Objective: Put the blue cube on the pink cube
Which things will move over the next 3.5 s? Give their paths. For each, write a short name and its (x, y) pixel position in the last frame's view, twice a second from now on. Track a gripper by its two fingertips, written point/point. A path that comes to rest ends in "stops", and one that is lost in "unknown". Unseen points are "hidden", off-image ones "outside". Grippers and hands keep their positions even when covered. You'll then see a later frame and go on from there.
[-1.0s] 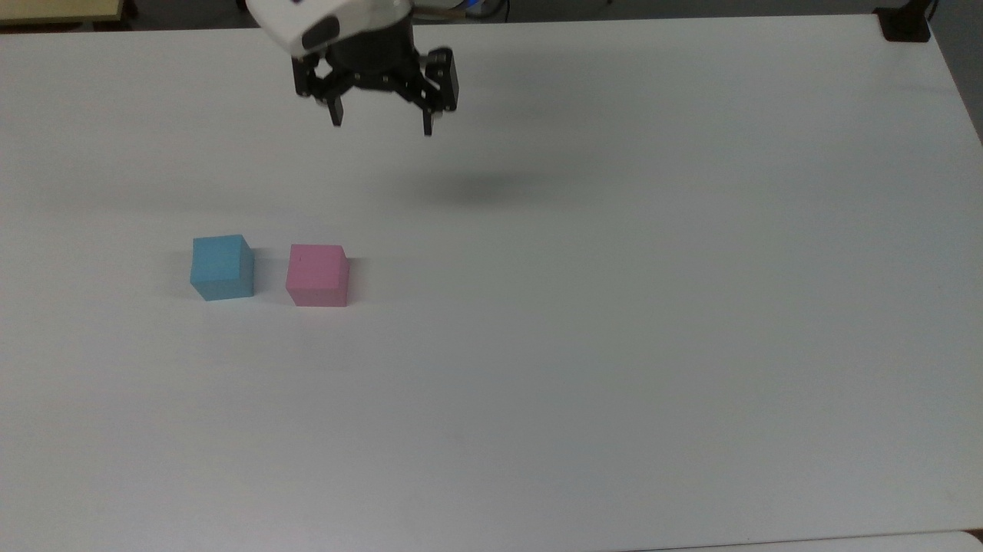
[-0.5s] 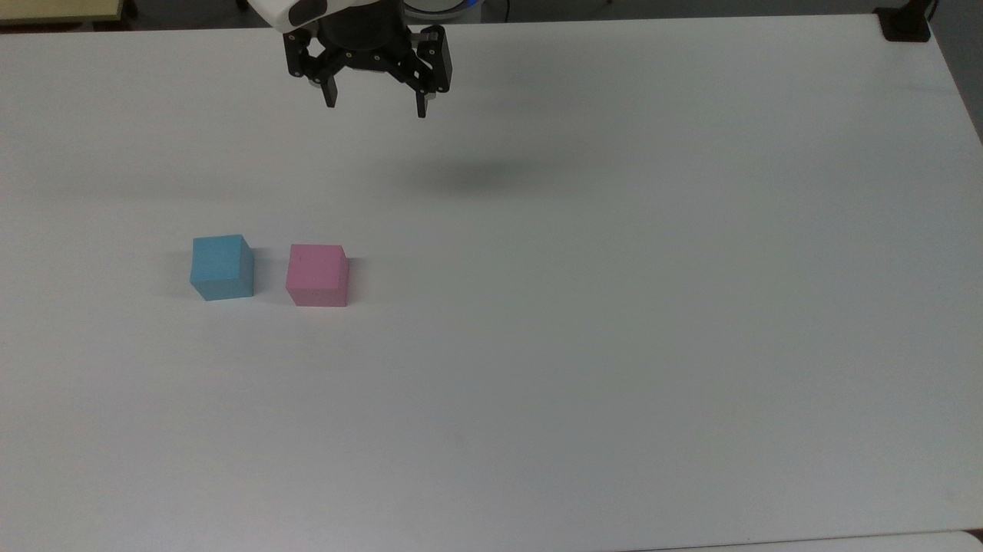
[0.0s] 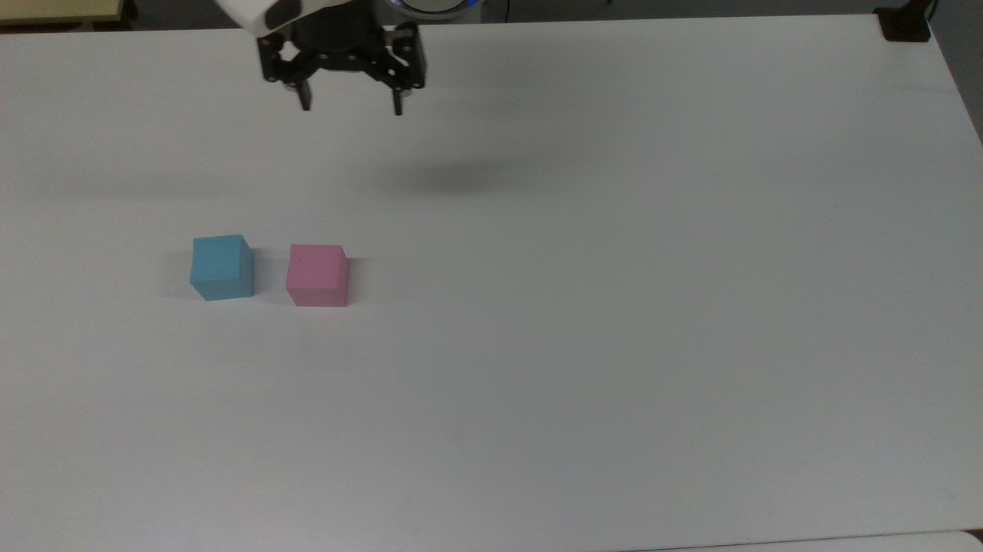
blue cube: (221, 267) (221, 267) (221, 267) (216, 268) (237, 266) (309, 261) stops
gripper: (309, 104)/(393, 109) (212, 169)/(288, 175) (176, 225)/(245, 231) (184, 255)/(245, 260) (203, 249)/(247, 252) (287, 251)/(332, 253) (267, 225)/(342, 229) (325, 139)/(407, 146)

